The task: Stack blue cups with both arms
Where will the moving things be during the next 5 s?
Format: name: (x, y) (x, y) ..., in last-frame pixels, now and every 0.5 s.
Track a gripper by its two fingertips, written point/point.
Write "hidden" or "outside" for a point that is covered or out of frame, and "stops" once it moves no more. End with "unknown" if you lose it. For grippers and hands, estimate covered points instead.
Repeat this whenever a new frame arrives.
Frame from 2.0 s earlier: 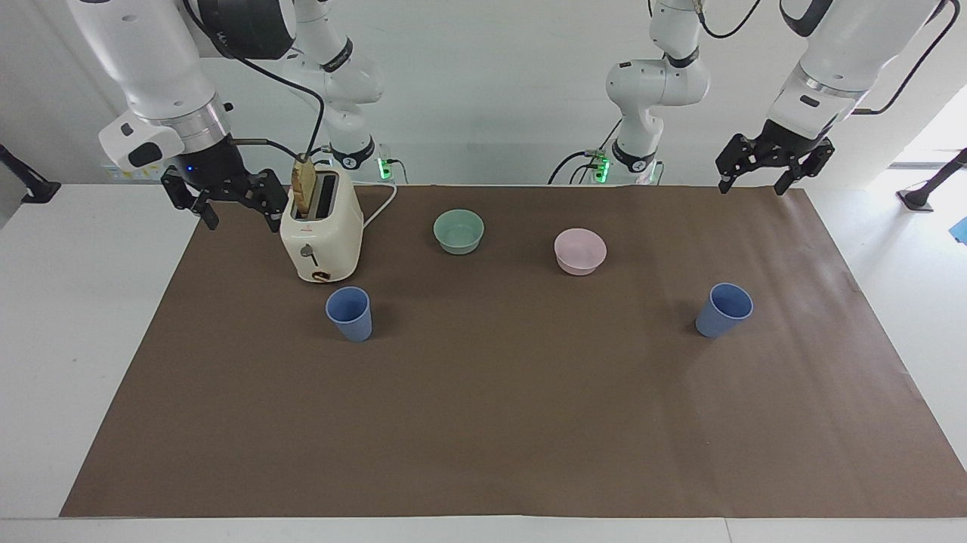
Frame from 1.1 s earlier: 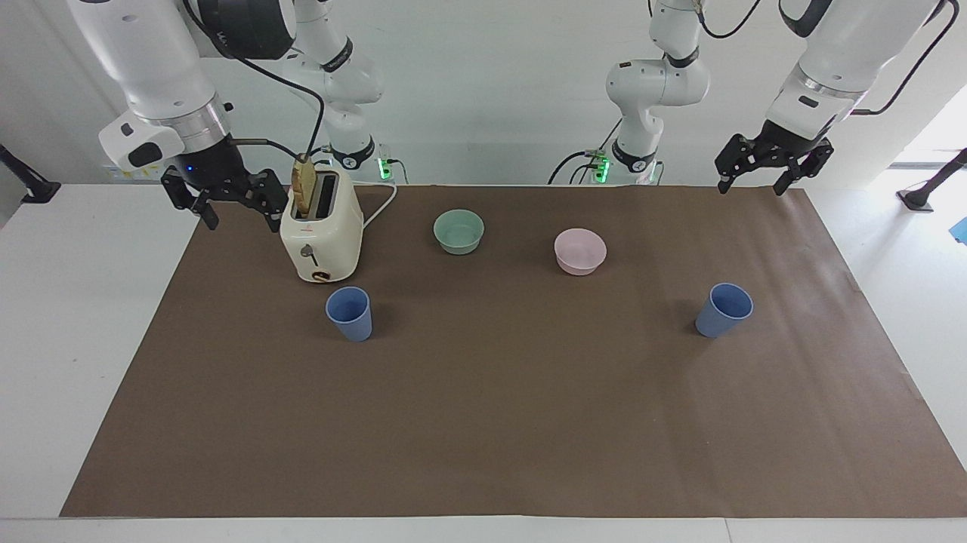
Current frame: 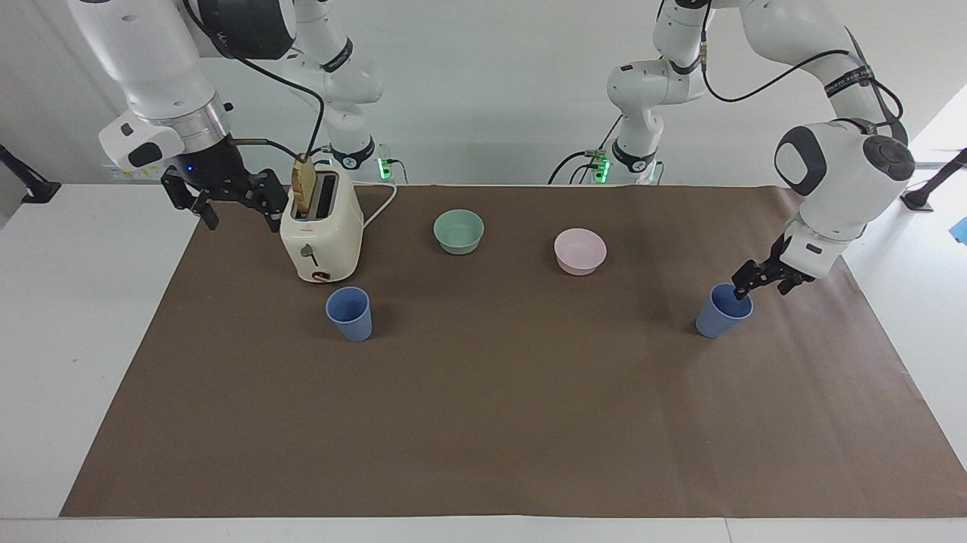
blue cup: (724, 309) (724, 309) (724, 309) (724, 309) (718, 309) (572, 301) (548, 303) (530, 318) stops
robot's left gripper: (742, 298)/(784, 292) (737, 300)/(778, 296) (726, 307)/(761, 305) (747, 311)/(748, 311) (709, 309)/(711, 309) (585, 298)/(587, 298) (555, 312)/(556, 312) (541, 319)/(542, 319) (540, 324)/(564, 320) (608, 305)/(654, 302) (692, 271)/(742, 268)
robot's right gripper: (214, 225)/(271, 228) (214, 225)/(271, 228) (214, 225)/(271, 228) (214, 225)/(271, 228) (214, 225)/(271, 228) (214, 225)/(271, 228) (214, 225)/(272, 228) (214, 225)/(272, 228) (214, 225)/(272, 228) (227, 240)/(284, 242) (271, 279)/(321, 279)

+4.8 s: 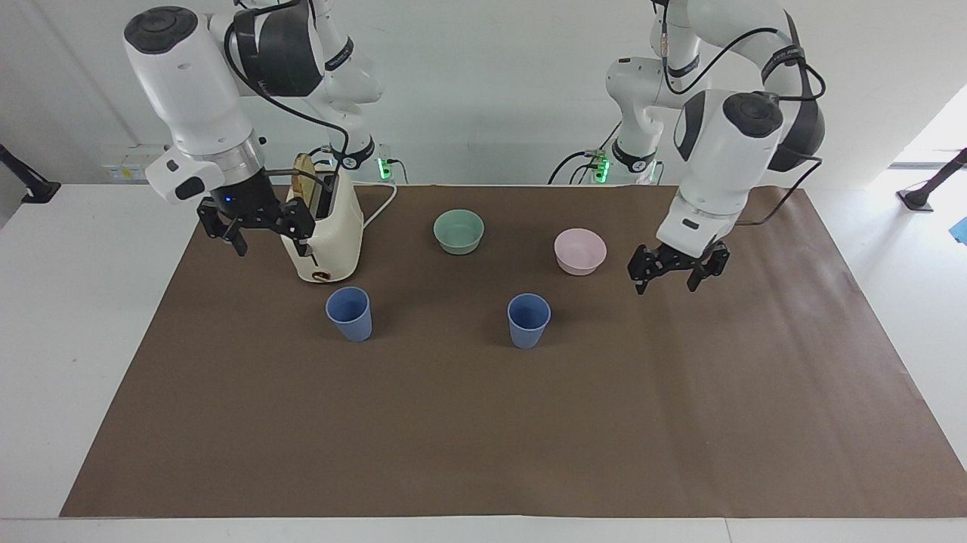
blue cup: (349, 314) (349, 314) (349, 314) (349, 314) (350, 314) (356, 316) (411, 293) (478, 279) (503, 274) (527, 271) (529, 283)
robot's left gripper: (661, 283)/(710, 281) (717, 256)/(768, 255) (722, 244)/(774, 245) (739, 206)/(794, 207) (736, 205)/(790, 206) stops
robot's right gripper: (253, 261)/(307, 261) (300, 300)/(347, 301) (311, 311)/(355, 312) (305, 310)/(349, 313) (322, 313)/(340, 314) (333, 315)/(335, 315) (386, 287)/(389, 287) (459, 270)/(461, 270) (494, 261)/(497, 261) (507, 268)/(509, 267) (505, 286)/(507, 286)

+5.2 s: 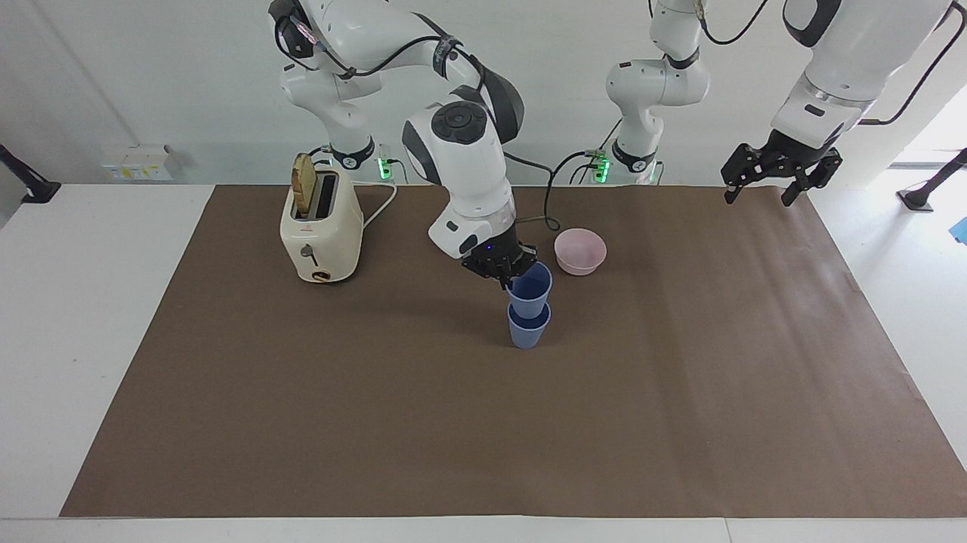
blue cup: (527, 290) (524, 297) (529, 305) (530, 314) stops
robot's right gripper: (500, 289)/(502, 289) (501, 294)/(503, 294) (505, 304)/(507, 304) (492, 305)/(517, 304) (476, 305)/(521, 304) (410, 310)/(459, 310) (336, 285)/(389, 282) (272, 242)/(328, 241) (244, 197)/(302, 198) (247, 190)/(305, 190) (226, 191)/(283, 194)

